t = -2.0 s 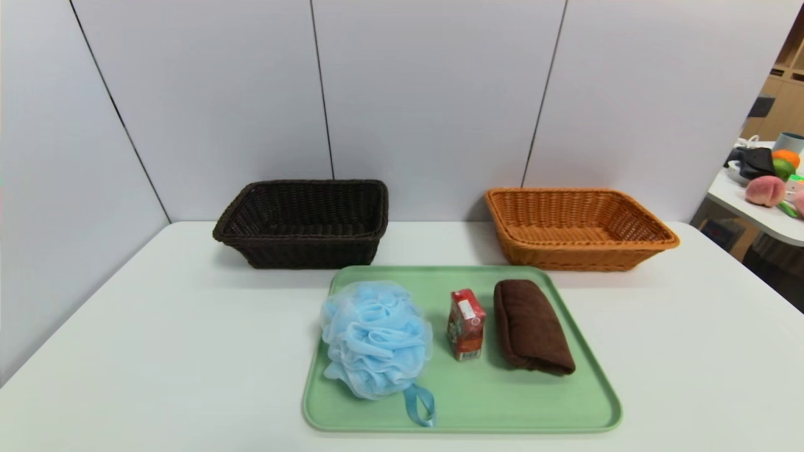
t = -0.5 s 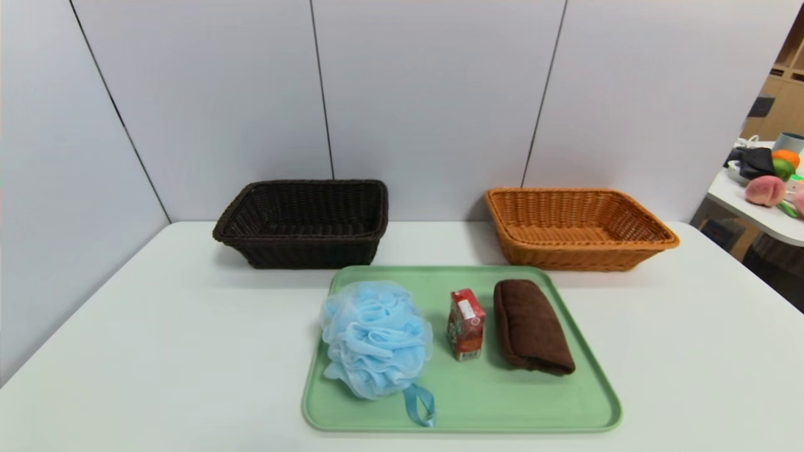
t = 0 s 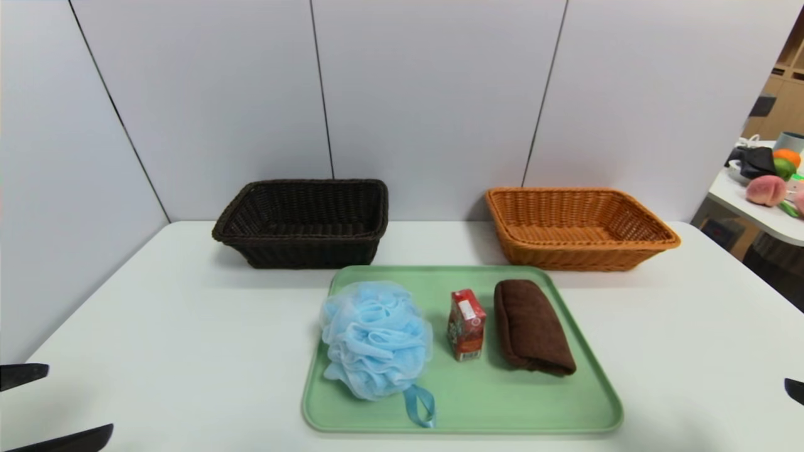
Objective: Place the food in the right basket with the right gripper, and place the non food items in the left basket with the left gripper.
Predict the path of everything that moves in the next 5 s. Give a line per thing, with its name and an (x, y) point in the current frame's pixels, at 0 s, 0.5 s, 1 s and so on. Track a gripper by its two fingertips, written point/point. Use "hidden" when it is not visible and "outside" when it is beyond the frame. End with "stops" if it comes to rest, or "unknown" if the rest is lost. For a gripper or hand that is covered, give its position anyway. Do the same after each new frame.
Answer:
light blue bath pouf: (376, 340) (376, 340) (376, 340) (376, 340) (376, 340) (376, 340) (376, 340) (378, 341) (374, 339) (350, 282) (326, 226)
robot's left gripper: (41, 376)/(101, 432) (159, 362)/(189, 435) (249, 315)/(278, 381) (278, 308)/(311, 370) (292, 294)/(343, 333) (321, 283)/(384, 303) (332, 312)/(393, 331) (341, 328)/(400, 347) (357, 333)/(390, 344) (363, 315)/(371, 317) (325, 248)/(331, 249)
robot's right gripper: (795, 384)/(654, 242) (752, 428)/outside (739, 398)/(785, 343) (731, 363)/(780, 316) (726, 363)/(775, 317) (729, 355)/(778, 309) stops

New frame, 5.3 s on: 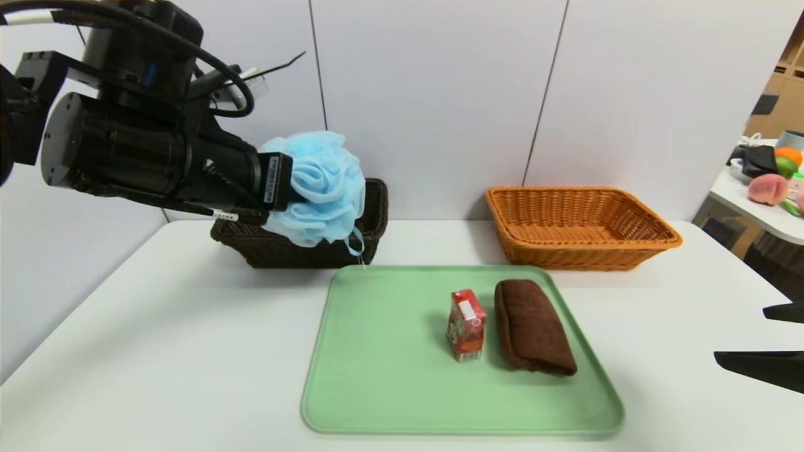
light blue bath pouf: (310, 188) (294, 174) (298, 189) (303, 204) (302, 205) (297, 202) stops
robot's left gripper: (296, 194)/(301, 194) (282, 174)/(287, 174) (294, 193)/(298, 193) (299, 211)/(303, 211) (298, 210)/(301, 210) (292, 206)/(296, 206) (289, 205)/(293, 205) stops
robot's right gripper: (730, 356)/(780, 312) (731, 366)/(781, 322) (729, 379)/(779, 334) (731, 389)/(781, 345) (729, 383)/(779, 339) (735, 382)/(786, 339) (741, 390)/(792, 344) (745, 391)/(795, 344) stops

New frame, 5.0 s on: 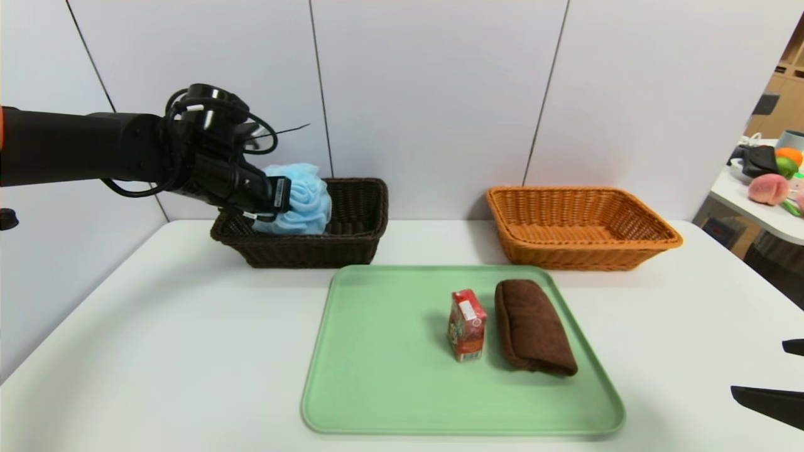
light blue bath pouf: (293, 200) (291, 198) (291, 198) (292, 209) (288, 217) (280, 216) stops
robot's left gripper: (286, 206)/(290, 206) (285, 204)/(289, 204) (285, 205)/(289, 204) (272, 202)/(301, 202) (258, 196)/(300, 193) (240, 214)/(291, 212) (244, 260)/(301, 280) (231, 315)/(276, 387) (252, 316)/(299, 379) (282, 296)/(336, 337) (288, 292)/(342, 332)
robot's right gripper: (748, 392)/(799, 346) (749, 392)/(800, 346) (748, 395)/(799, 349) (748, 397)/(799, 350) (748, 399)/(799, 353) (746, 399)/(797, 354) (747, 399)/(795, 349) (739, 393)/(786, 342) (685, 349)/(728, 300) (625, 303)/(667, 263) (572, 284)/(612, 247)

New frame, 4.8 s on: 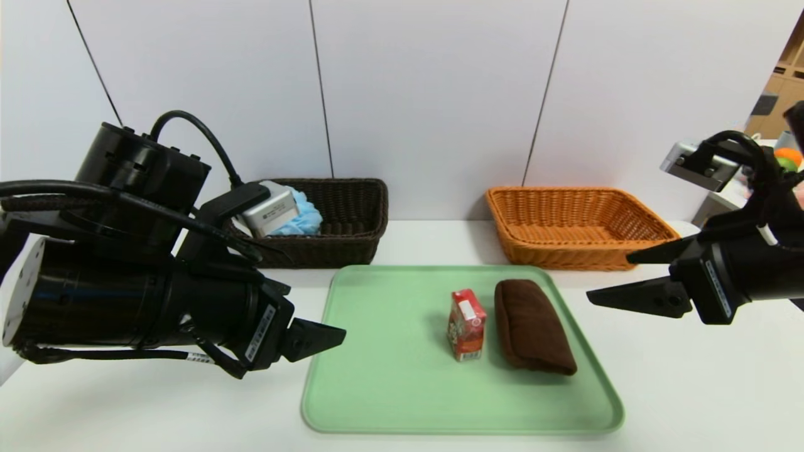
red drink carton: (466, 325) (466, 325) (466, 325) (466, 325) (466, 325) (466, 325) (466, 325) (465, 326) (471, 300) (479, 260) (519, 234)
robot's left gripper: (288, 292)/(342, 332) (289, 292)/(343, 331) (284, 280)/(340, 316) (277, 266)/(334, 296) (270, 264)/(327, 292) stops
robot's right gripper: (594, 292)/(634, 255) (550, 282)/(590, 246) (507, 277)/(557, 248) (475, 292)/(533, 267) (454, 326)/(512, 296) (434, 329)/(489, 300) (428, 337)/(480, 308) (438, 335)/(471, 316) (449, 327)/(462, 320) (460, 275)/(474, 269) (519, 171)/(534, 168)

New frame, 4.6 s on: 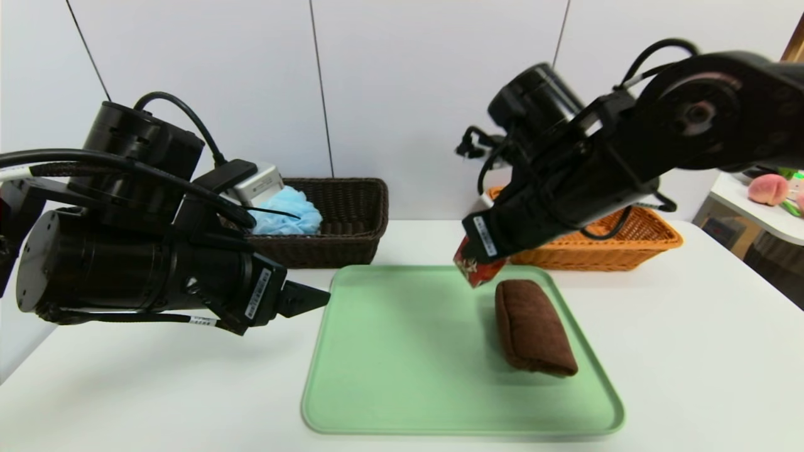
red drink carton: (481, 252) (529, 229) (577, 205) (583, 207) (584, 213) stops
robot's left gripper: (270, 265)/(326, 294) (269, 265)/(326, 293) (268, 267)/(325, 295) (270, 269)/(326, 297) (270, 269)/(326, 297) (269, 267)/(326, 295) (270, 268)/(326, 295) (280, 270)/(335, 299) (339, 268)/(395, 303) (411, 269)/(475, 305) (460, 283)/(532, 312)
robot's right gripper: (468, 250)/(482, 245) (529, 169)/(543, 167) (569, 195)/(582, 194) (564, 215)/(585, 212) (554, 215)/(594, 210) (576, 190)/(630, 185) (614, 167)/(682, 161) (637, 180)/(712, 176) (653, 201)/(731, 197) (655, 224)/(734, 220) (656, 241)/(736, 237)

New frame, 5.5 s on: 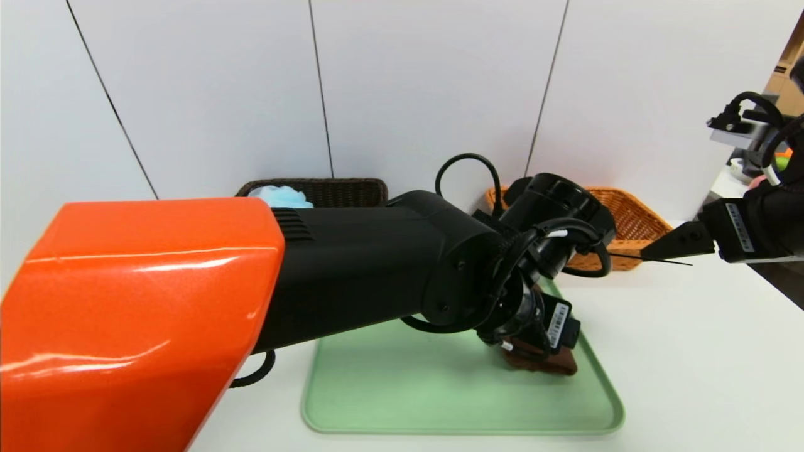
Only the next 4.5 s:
folded brown towel: (533, 328) (533, 328) hidden (533, 328) (533, 328) (533, 328) (533, 328) (502, 298) (451, 248) (389, 205)
robot's left gripper: (484, 299)/(561, 330) (506, 301)/(585, 333) (504, 294)/(579, 323) (503, 306)/(577, 332) (502, 312)/(572, 339) (502, 313)/(569, 339) (522, 319)/(545, 328) (505, 300)/(523, 306) (450, 240)/(467, 244) (375, 193)/(391, 194)
robot's right gripper: (653, 253)/(733, 249) (654, 261)/(734, 256) (648, 267)/(728, 262) (650, 269)/(730, 264) (653, 276)/(733, 269) (656, 279)/(737, 271) stops

